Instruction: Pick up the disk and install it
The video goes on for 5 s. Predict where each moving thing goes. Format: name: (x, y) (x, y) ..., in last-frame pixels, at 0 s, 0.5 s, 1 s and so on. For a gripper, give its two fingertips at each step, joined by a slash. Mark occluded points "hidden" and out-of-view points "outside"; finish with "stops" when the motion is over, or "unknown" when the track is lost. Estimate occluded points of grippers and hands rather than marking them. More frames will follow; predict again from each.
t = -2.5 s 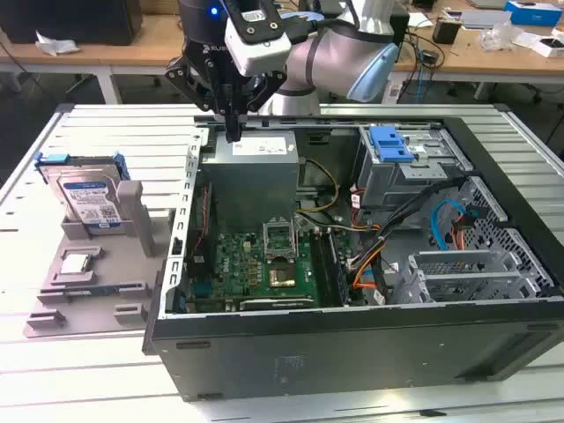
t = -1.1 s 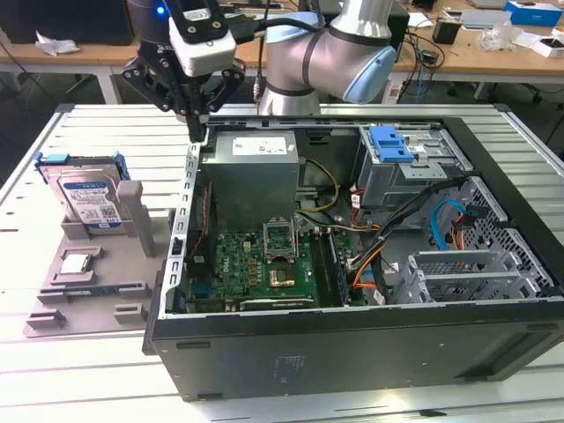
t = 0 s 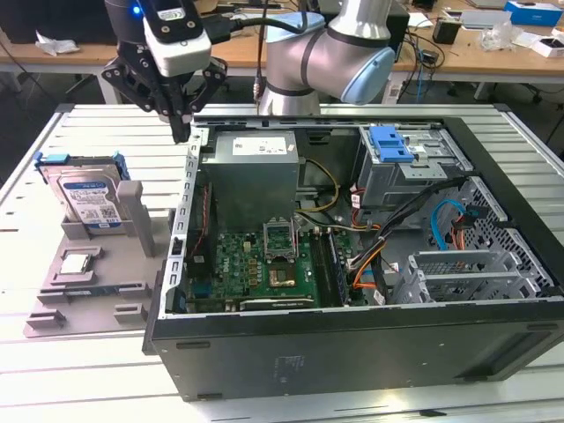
gripper: (188, 139)/(188, 139) (182, 139)/(182, 139) (180, 139)/(179, 139) (169, 139)/(169, 139) (163, 139)/(163, 139) (153, 139)/(152, 139) (141, 139)/(141, 139) (132, 139)/(132, 139) (123, 139)/(122, 139) (114, 139)/(114, 139) (105, 139)/(105, 139)

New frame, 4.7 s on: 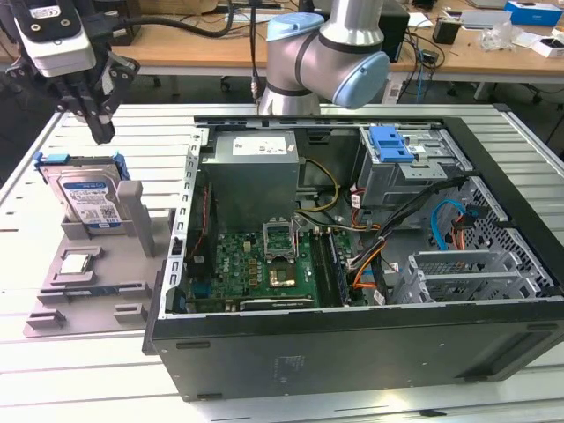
gripper: (111, 139)/(111, 139) (101, 139)/(101, 139) (90, 140)/(90, 140) (81, 140)/(80, 140) (73, 140)/(72, 140) (64, 140)/(63, 140) (55, 140)/(55, 140) (47, 140)/(46, 140) (38, 140)/(38, 140) (30, 140)/(29, 140) (21, 140)/(21, 140)

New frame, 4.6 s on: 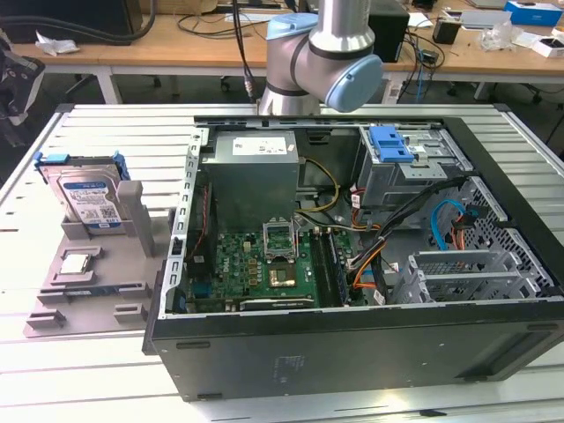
gripper: (28, 140)/(27, 140) (20, 140)/(19, 140) (13, 141)/(13, 141) (14, 138)/(14, 138) stops

